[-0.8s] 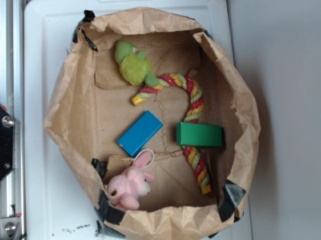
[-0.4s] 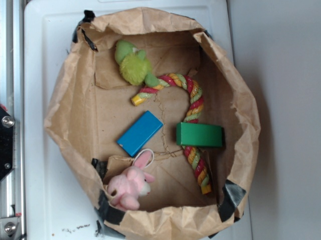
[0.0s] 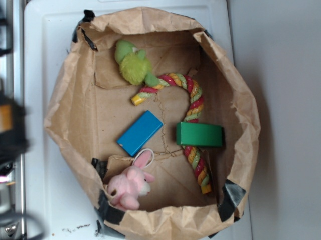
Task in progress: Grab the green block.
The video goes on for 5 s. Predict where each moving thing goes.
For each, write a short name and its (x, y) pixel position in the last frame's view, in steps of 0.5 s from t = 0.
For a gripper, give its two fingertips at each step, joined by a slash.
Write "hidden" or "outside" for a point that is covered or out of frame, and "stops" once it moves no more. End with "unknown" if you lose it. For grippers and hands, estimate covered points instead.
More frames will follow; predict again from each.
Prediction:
gripper: outside outside (168, 173)/(163, 90) (174, 168)/(169, 88) (181, 163)/(175, 85) (187, 158)/(181, 83) (190, 156)/(184, 84) (190, 154)/(184, 88) (187, 157)/(182, 95) (185, 163)/(181, 103) (185, 165)/(181, 107)

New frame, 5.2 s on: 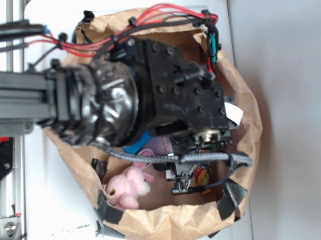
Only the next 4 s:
green block: (200, 135) (200, 135) (200, 135) hidden hidden (197, 141) (188, 135) (171, 103) (151, 85)
gripper: (185, 166)/(182, 109) (192, 162)/(189, 108) (196, 157)/(194, 113) (197, 153)/(196, 125) (199, 154)/(198, 130) (196, 154)/(194, 129) (188, 151)/(185, 122) (171, 121)/(167, 87) (150, 105)/(147, 67)

